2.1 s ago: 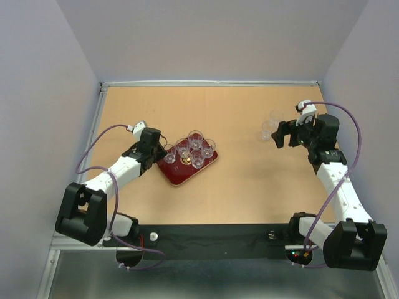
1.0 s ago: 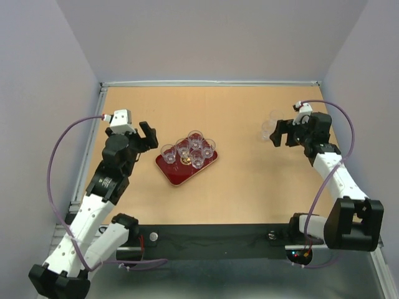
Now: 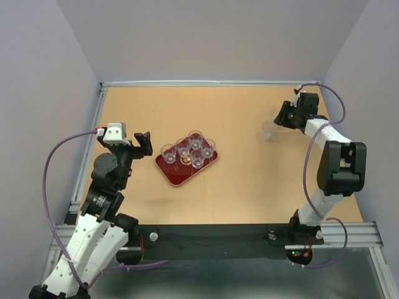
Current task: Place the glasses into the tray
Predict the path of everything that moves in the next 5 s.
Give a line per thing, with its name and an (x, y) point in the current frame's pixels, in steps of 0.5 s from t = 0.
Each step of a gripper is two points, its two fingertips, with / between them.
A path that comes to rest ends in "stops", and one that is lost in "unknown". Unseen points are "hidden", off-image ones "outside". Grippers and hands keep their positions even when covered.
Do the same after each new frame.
clear glass: (268, 130) (268, 130) (264, 133) (230, 150) (196, 168) (178, 171) (177, 163) (181, 160) stops
robot's left gripper: (125, 132)/(148, 132) (125, 132)/(149, 132) (125, 132)/(148, 132) (116, 133)/(140, 131) (95, 141)/(118, 132) (86, 147)/(108, 134) (86, 146)/(107, 134) (86, 146)/(108, 134) (86, 146)/(108, 134) (90, 143)/(113, 133) (94, 141)/(117, 133)
robot's right gripper: (275, 121)/(281, 123) (273, 125)/(277, 126) (271, 129)/(271, 129) (233, 139)/(233, 139) (193, 162)/(193, 162) (172, 165)/(172, 165) (178, 155)/(178, 155) (180, 154)/(182, 149) (180, 151)/(182, 145) (203, 128)/(206, 122) (267, 107)/(274, 106)

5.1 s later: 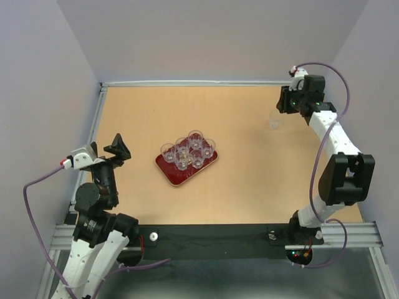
clear glass: (276, 119) (276, 119) (275, 119) (273, 120) (264, 125) (234, 141) (209, 162) (191, 171) (178, 174) stops
robot's right gripper: (276, 106)/(283, 105) (283, 113)/(288, 114) (280, 114)/(286, 116) (282, 118)/(282, 118) (271, 119)/(272, 119) (234, 132)/(235, 132) (205, 157)/(205, 156) (185, 170)/(185, 170) (176, 168)/(176, 167) (175, 167)/(175, 165) (174, 168)/(175, 162)

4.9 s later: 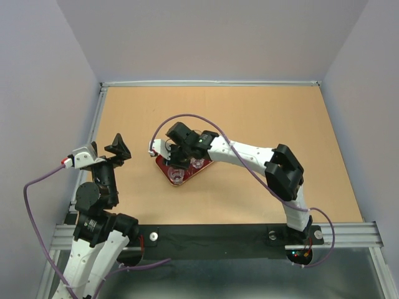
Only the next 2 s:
robot's left gripper: (94, 141)/(118, 133) (96, 140)/(119, 132) (103, 138)/(128, 132) (113, 136)/(137, 131) (119, 134)/(142, 129)
robot's right gripper: (175, 169)/(175, 163) (187, 152)/(190, 131) (261, 117)/(283, 106) (300, 127)/(324, 134) (310, 128)/(333, 138)

